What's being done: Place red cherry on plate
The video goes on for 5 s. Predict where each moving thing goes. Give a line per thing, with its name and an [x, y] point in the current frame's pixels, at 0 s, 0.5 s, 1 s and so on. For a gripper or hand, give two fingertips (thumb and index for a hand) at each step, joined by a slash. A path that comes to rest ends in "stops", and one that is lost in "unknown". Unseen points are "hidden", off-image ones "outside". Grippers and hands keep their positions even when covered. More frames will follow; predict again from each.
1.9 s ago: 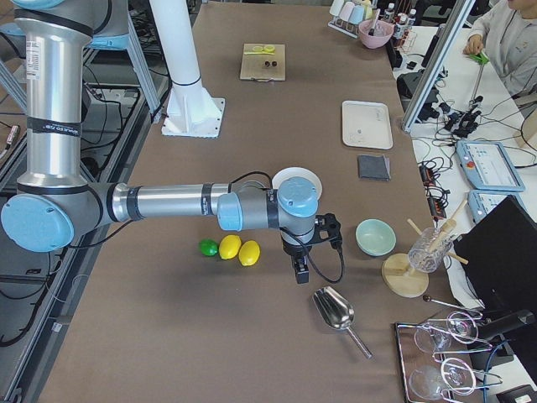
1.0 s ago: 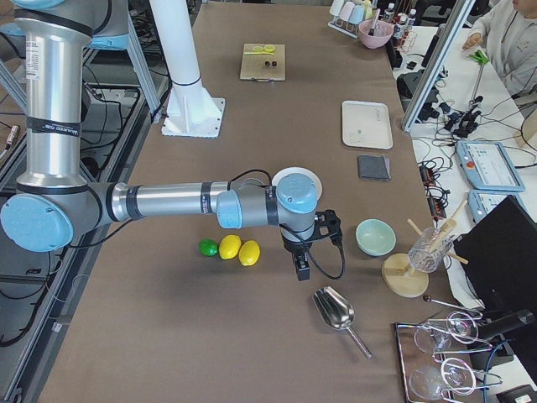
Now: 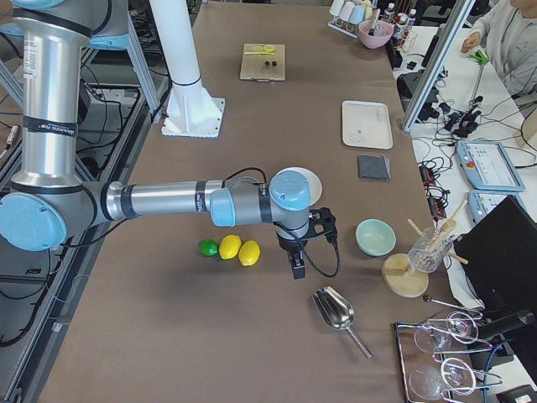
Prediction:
white round plate: [297, 186] [297, 186] [297, 186] [297, 186] [297, 186] [297, 186] [297, 186] [297, 186] [297, 186] [297, 184] [295, 173]
robot's right gripper: [291, 245]/[297, 274] [290, 245]/[296, 274] [287, 248]/[293, 277] [288, 247]/[295, 275] [290, 224]/[296, 250] [294, 211]/[298, 235] [302, 202]/[306, 222] [298, 198]/[302, 216] [296, 199]/[300, 216] [297, 204]/[298, 208] [299, 197]/[299, 198]

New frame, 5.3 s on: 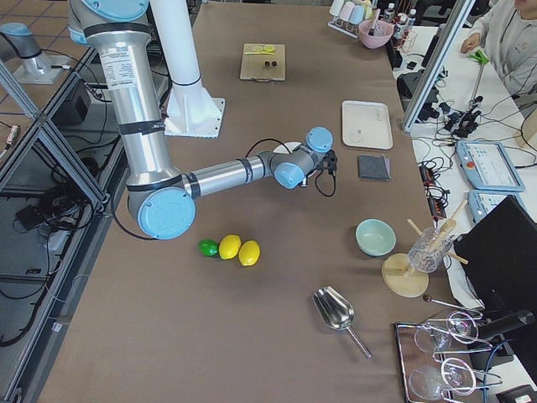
white round plate: [293, 159] [290, 144] [287, 129] [285, 122] stops
dark red cherry: [267, 64] [267, 64] [267, 64] [267, 64] [267, 64] [269, 65] [274, 70] [277, 81] [276, 93] [274, 104] [272, 115]
dark red cherry: [274, 64] [274, 64] [274, 64] [274, 64] [274, 64] [276, 66] [282, 73] [285, 85] [284, 95] [282, 104] [280, 113]
hand on the left: [471, 47]/[461, 52] [471, 47]/[461, 52] [471, 47]/[461, 52] [471, 47]/[461, 52] [471, 47]/[461, 52] [477, 38]/[470, 41] [496, 11]/[493, 9] outside outside outside outside
robot's left gripper: outside [278, 12]/[278, 17] [269, 40]/[270, 46] [266, 54]/[266, 60] [265, 57]/[266, 61] [267, 58]/[267, 59] [272, 61]/[272, 62] [278, 76]/[279, 76] [277, 93]/[278, 94] [277, 98]/[278, 99] [284, 80]/[288, 86]
robot's right gripper: [297, 179]/[297, 180] [292, 149]/[292, 150] [286, 135]/[286, 136] [282, 133]/[282, 134] [281, 126]/[281, 136] [289, 117]/[287, 136] [300, 134]/[299, 154] [304, 156]/[303, 177] [307, 180]/[308, 202] [308, 190]/[310, 211] [310, 190]/[313, 212]

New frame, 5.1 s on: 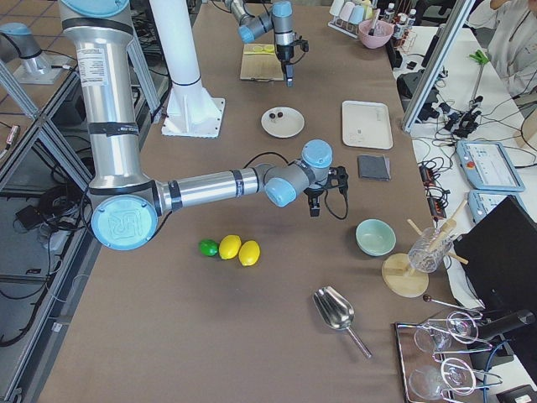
hand on the left: outside outside outside outside [511, 3]/[508, 0] [504, 25]/[499, 29] [518, 20]/[518, 21] [528, 15]/[533, 11] [528, 15]/[532, 12] [527, 16]/[531, 12] [523, 15]/[527, 11]
robot's left gripper: [286, 77]/[289, 82] [294, 45]/[293, 53] [301, 9]/[295, 16] outside outside outside outside stops
robot's right gripper: [311, 190]/[313, 213] [316, 206]/[320, 229] [320, 228]/[326, 253] [319, 241]/[324, 268] [316, 252]/[321, 281] [307, 261]/[310, 292] [295, 267]/[297, 298] [288, 268]/[290, 300] stops

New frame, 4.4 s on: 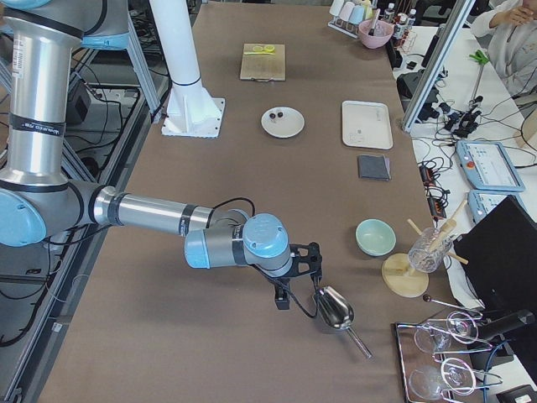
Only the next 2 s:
hand on the left: [528, 16]/[532, 13] [524, 15]/[528, 11] [519, 12]/[522, 8] [512, 6]/[512, 4] [506, 2]/[504, 0]

